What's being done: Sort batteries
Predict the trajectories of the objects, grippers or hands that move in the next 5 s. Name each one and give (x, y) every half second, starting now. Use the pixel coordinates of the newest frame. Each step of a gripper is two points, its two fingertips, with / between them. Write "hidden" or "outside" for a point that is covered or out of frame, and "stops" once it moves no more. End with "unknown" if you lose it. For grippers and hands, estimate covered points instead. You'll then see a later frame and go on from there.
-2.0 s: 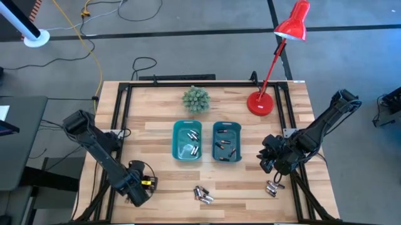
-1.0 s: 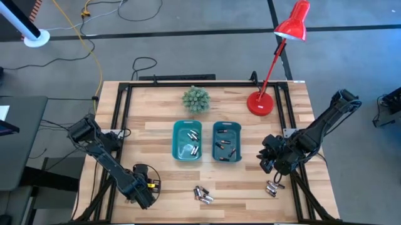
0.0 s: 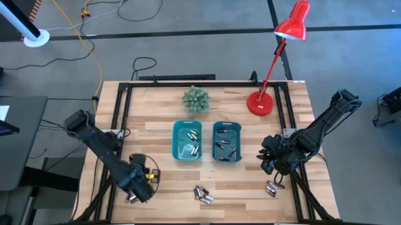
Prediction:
robot's left gripper: (142, 172)/(144, 172) (172, 134)/(174, 135) (186, 133)/(187, 135) (187, 142)/(187, 143) (186, 141)/(189, 145) (187, 136)/(191, 140) (162, 140)/(168, 143) (148, 173)/(154, 173) (146, 187)/(153, 188) stops
robot's right gripper: (257, 157)/(259, 152) (257, 157)/(259, 153) (255, 153)/(258, 149) (253, 147)/(257, 144) (253, 147)/(257, 144) (253, 148)/(257, 144) (254, 150)/(257, 146) (255, 152)/(258, 148) stops

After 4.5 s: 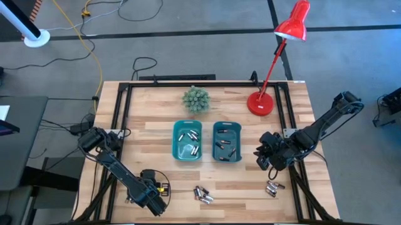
robot's left gripper: (148, 189)/(154, 190) (149, 188)/(151, 188) (150, 174)/(152, 174) (191, 131)/(192, 132) (211, 120)/(211, 121) (223, 134)/(224, 136) (223, 140)/(223, 142) (224, 139)/(225, 143) (227, 133)/(228, 138) (219, 138)/(220, 143) (207, 157)/(209, 162)

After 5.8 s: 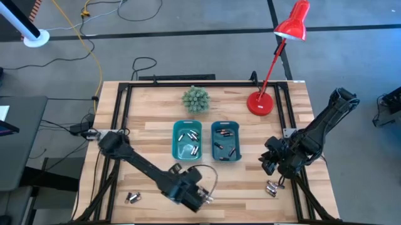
robot's left gripper: (190, 179)/(193, 184) (155, 180)/(158, 183) (124, 183)/(128, 186) (124, 191)/(127, 194) (125, 193)/(129, 196) (124, 191)/(128, 194) (124, 190)/(128, 192) (122, 196)/(127, 197) (121, 199)/(126, 201) (130, 191)/(134, 194) (135, 189)/(138, 193)
robot's right gripper: (259, 160)/(262, 156) (257, 160)/(261, 158) (248, 162)/(252, 160) (239, 173)/(243, 171) (239, 174)/(243, 171) (240, 175)/(243, 173) (240, 175)/(244, 173) (241, 177)/(244, 174) stops

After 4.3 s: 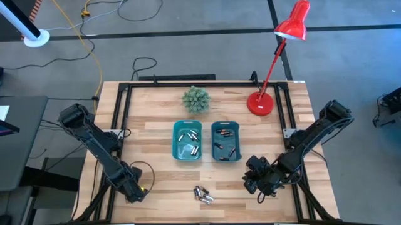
silver battery: hidden hidden hidden hidden hidden hidden hidden hidden (129, 184) (126, 179) (123, 174)
robot's left gripper: (127, 195)/(131, 197) (133, 190)/(137, 193) (140, 183)/(142, 187) (139, 199)/(141, 203) (138, 199)/(139, 204) (133, 204)/(133, 209) (136, 203)/(137, 207) (137, 200)/(138, 205) (137, 202)/(138, 206) (137, 200)/(138, 204) (138, 198)/(138, 200)
robot's right gripper: (242, 179)/(245, 175) (242, 179)/(245, 175) (238, 177)/(241, 174) (236, 176)/(239, 173) (235, 173)/(238, 171) stops

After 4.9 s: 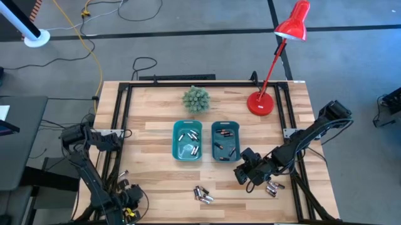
robot's left gripper: (137, 198)/(138, 201) (141, 195)/(141, 197) (157, 177)/(158, 179) (190, 154)/(191, 155) (220, 132)/(221, 134) (227, 140)/(227, 142) (225, 143)/(226, 145) (225, 141)/(226, 146) (223, 131)/(223, 136) (176, 134)/(177, 139) (138, 152)/(141, 157)
robot's right gripper: (234, 171)/(237, 168) (234, 173)/(237, 170) (250, 174)/(251, 169) (265, 160)/(266, 156) (267, 156)/(268, 153) stops

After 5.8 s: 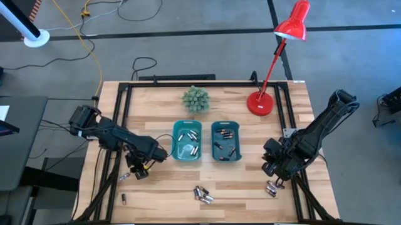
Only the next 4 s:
silver battery: (125, 176) (125, 176) (124, 176) (124, 176) hidden hidden hidden hidden (189, 146)
robot's left gripper: (129, 168)/(131, 173) (124, 174)/(125, 178) (123, 177)/(124, 179) (131, 173)/(131, 174) (150, 150)/(151, 151) (181, 133)/(181, 135) (188, 142)/(188, 143) (187, 139)/(189, 144) (183, 135)/(186, 141)

